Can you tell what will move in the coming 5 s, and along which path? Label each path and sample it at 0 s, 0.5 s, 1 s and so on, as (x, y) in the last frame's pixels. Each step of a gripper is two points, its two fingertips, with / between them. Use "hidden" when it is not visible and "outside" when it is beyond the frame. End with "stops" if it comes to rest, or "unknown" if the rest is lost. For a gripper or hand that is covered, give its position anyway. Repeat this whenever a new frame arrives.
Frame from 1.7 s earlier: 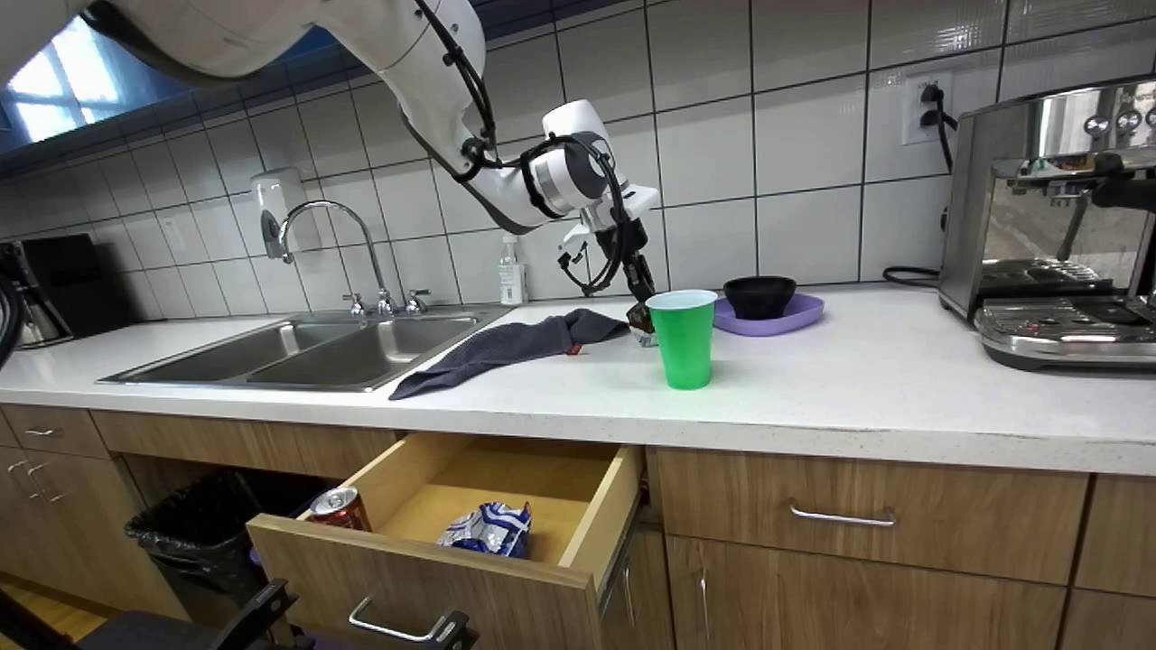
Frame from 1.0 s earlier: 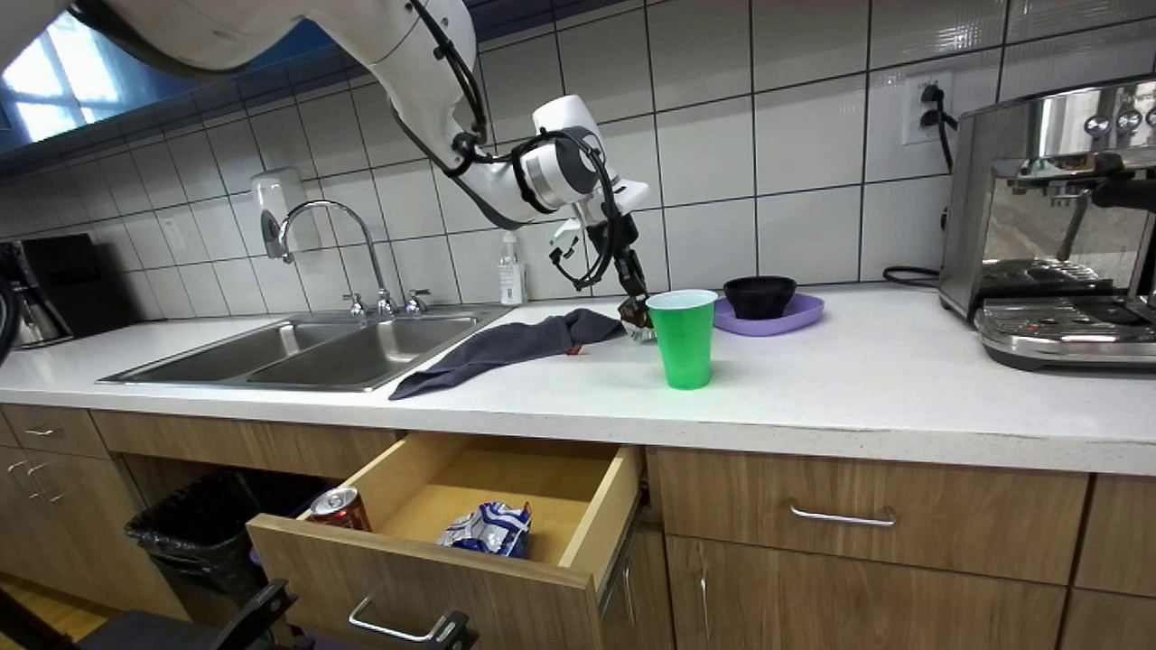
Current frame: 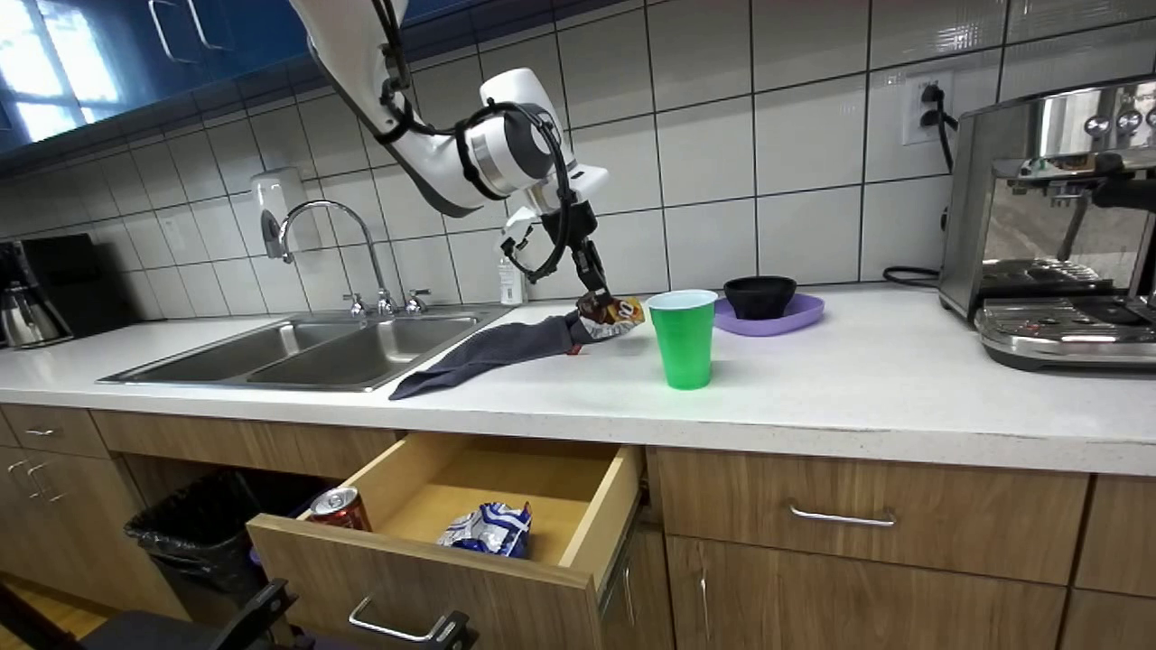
brown and orange snack bag: (609, 316) (588, 321) (562, 329) (545, 342) (539, 367) (525, 399) (512, 427) (515, 452) (526, 482) (534, 528) (534, 534)
gripper: (609, 305)/(609, 305) (589, 310)/(589, 310) (559, 315)/(559, 315) (543, 327)/(542, 327) (540, 351)/(540, 351) (524, 384)/(523, 383) (507, 410)/(507, 410) (513, 433)/(513, 433) (523, 464)/(523, 464) (545, 475)/(538, 470) (559, 463)/(538, 450)

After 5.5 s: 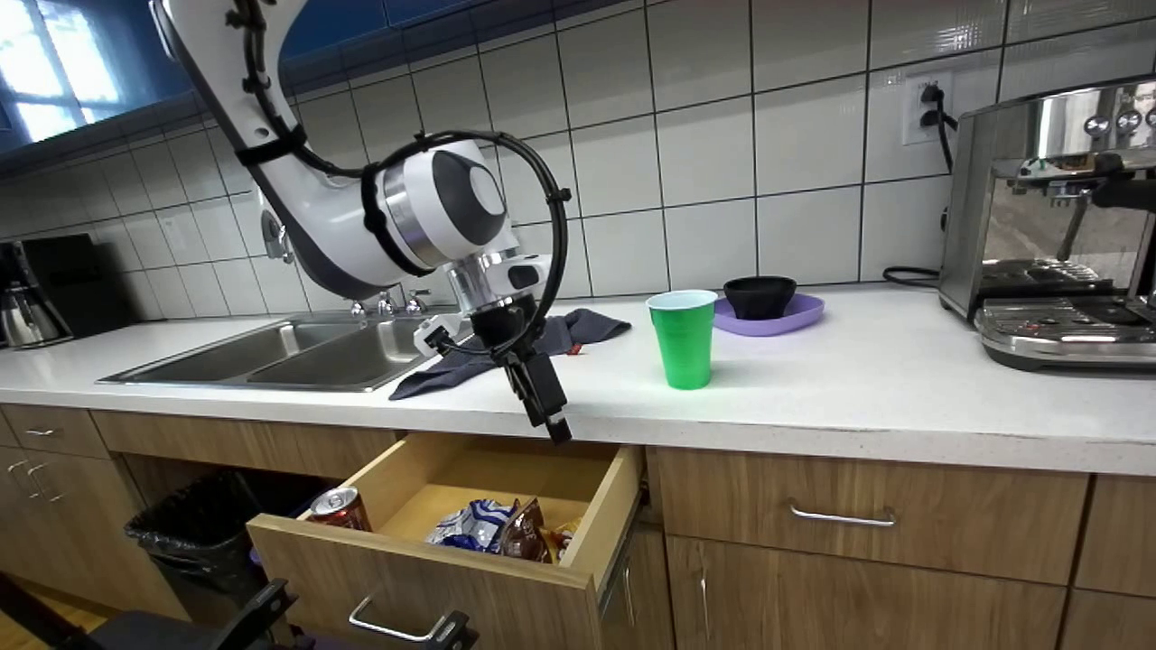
gripper: (564, 441)/(539, 426) (566, 417)/(536, 405) (566, 409)/(526, 402) (556, 413)/(506, 410) (516, 439)/(466, 435) (479, 472)/(428, 467) (462, 486)/(411, 481) (446, 514)/(395, 508) (431, 557)/(379, 549) (421, 589)/(367, 580) (430, 598)/(374, 590)

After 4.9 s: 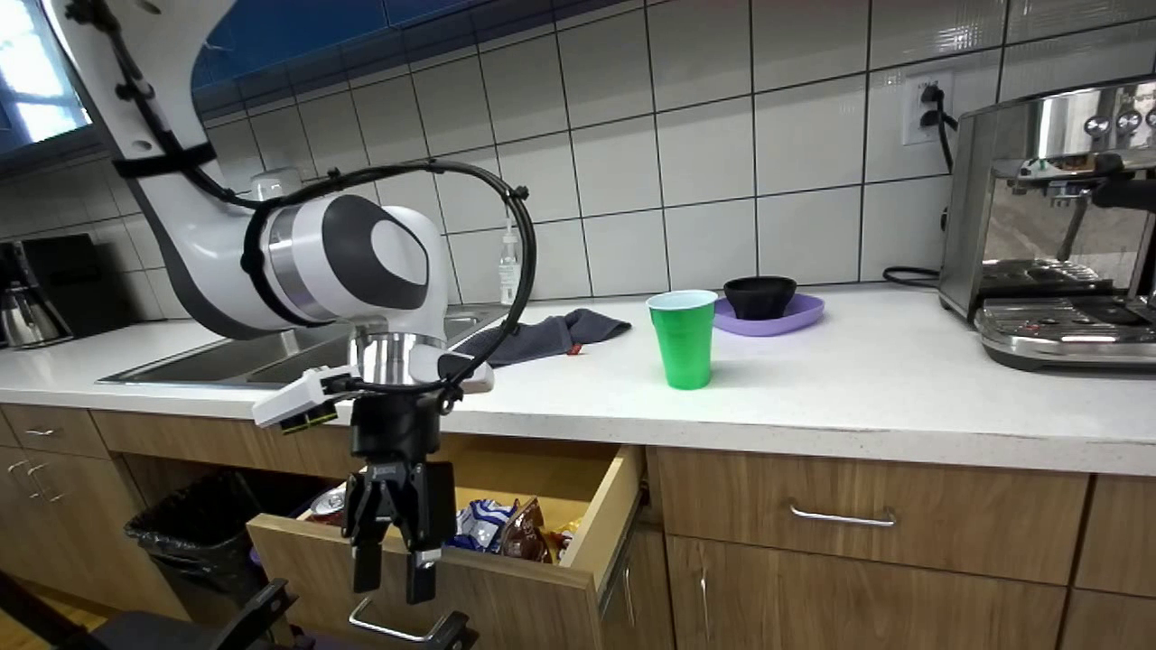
brown and orange snack bag: (533, 538) (536, 534) (541, 525) (549, 510) (557, 498) (565, 488) (570, 481) (574, 473) (578, 465) (580, 460) hidden
wooden drawer with metal handle: (466, 534) (469, 531) (476, 525) (489, 512) (499, 501) (509, 492) (515, 485) (521, 479) (528, 473) (533, 468) (535, 466)
red soda can: (341, 518) (346, 515) (356, 507) (372, 494) (387, 482) (399, 472) (407, 466) (416, 459) (424, 453) (430, 448) (432, 446)
blue and white snack bag: (475, 529) (478, 526) (485, 518) (498, 503) (508, 491) (516, 481) (522, 475) (529, 468) (535, 461) (538, 457) hidden
gripper: (423, 600)/(367, 591) (454, 591)/(399, 581) (466, 580)/(413, 568) (480, 557)/(430, 546) (495, 537)/(447, 527) (508, 521)/(460, 513) (515, 511)/(468, 505) (525, 499)/(479, 494) (534, 488)/(488, 484) (542, 478)/(498, 475) (544, 477)/(499, 474)

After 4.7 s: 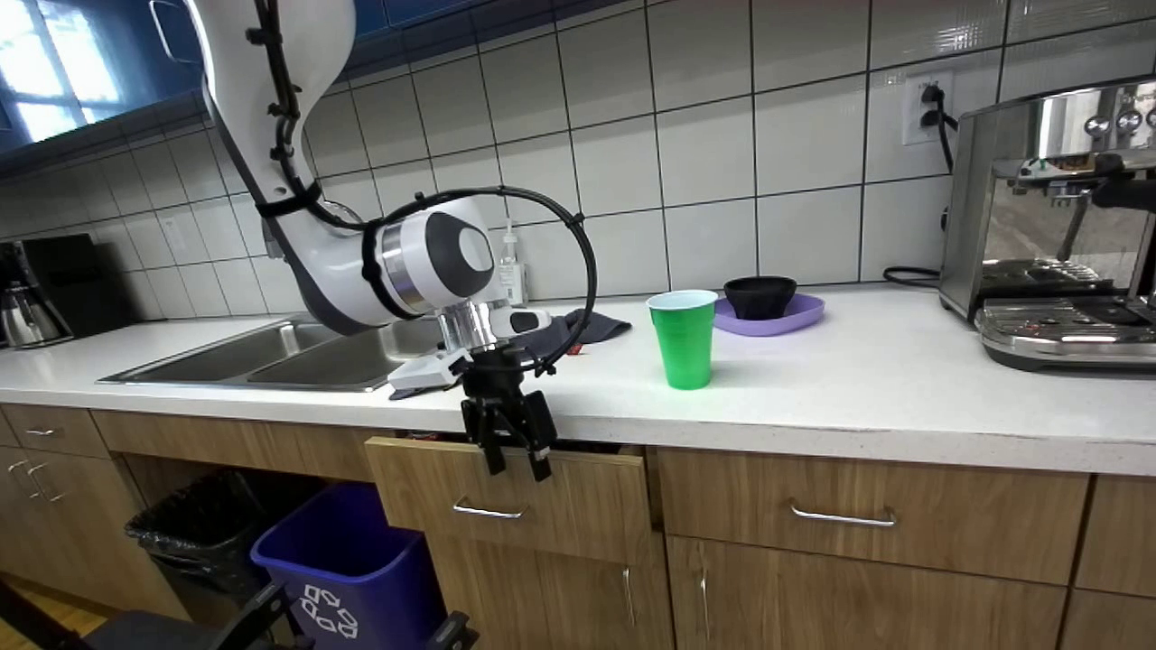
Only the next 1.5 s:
gripper: (544, 478)/(499, 474) (544, 477)/(500, 474) (543, 468)/(499, 466) (528, 446)/(486, 444)

